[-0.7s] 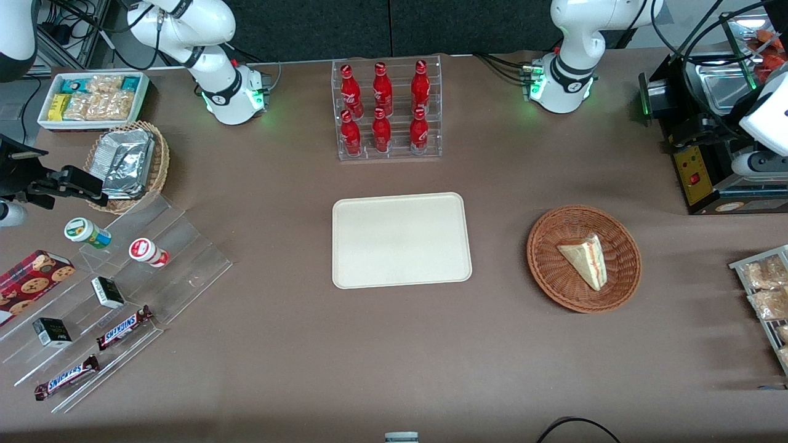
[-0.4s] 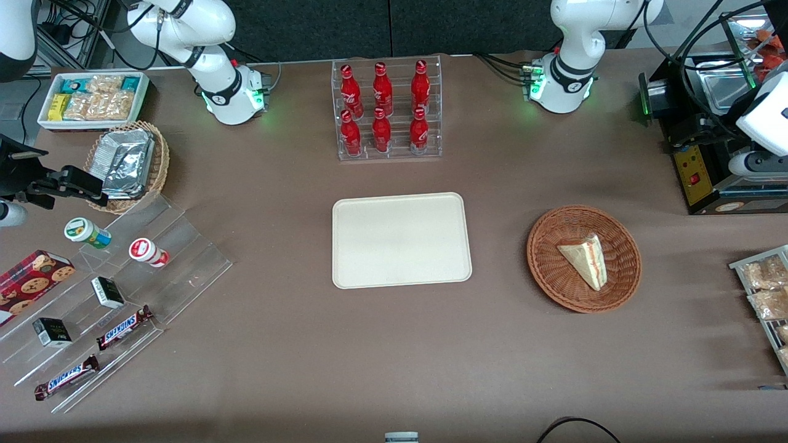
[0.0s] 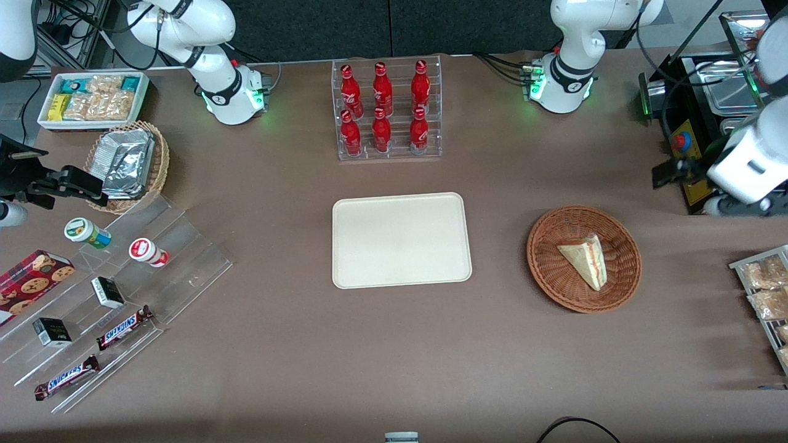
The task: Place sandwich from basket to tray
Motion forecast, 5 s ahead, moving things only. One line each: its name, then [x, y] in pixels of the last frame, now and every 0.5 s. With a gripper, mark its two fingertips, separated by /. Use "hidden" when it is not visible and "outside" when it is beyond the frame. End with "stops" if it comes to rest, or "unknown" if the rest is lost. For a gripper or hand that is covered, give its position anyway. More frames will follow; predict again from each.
triangular sandwich: [586, 260] [586, 260] [586, 260] [586, 260] [586, 260] [558, 255] [528, 250] [491, 245] [420, 236] [400, 233] [399, 233]
gripper: [657, 184]/[706, 182] [618, 239]/[655, 228] [591, 253]/[622, 239] [577, 255]/[606, 241] [575, 253]/[596, 243] [588, 247]/[596, 244] [572, 231]/[578, 229] [483, 221]/[490, 220] [412, 215]/[418, 215] [399, 217]/[404, 217] [393, 219]/[403, 220]

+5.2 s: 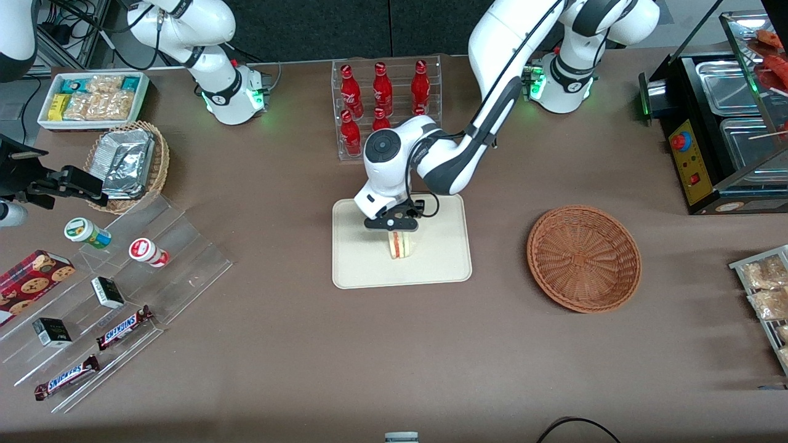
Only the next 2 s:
gripper: [390, 220]/[410, 221] [414, 217]/[452, 210] [505, 192]/[551, 180] [621, 163]/[675, 157] [666, 131]/[721, 130]

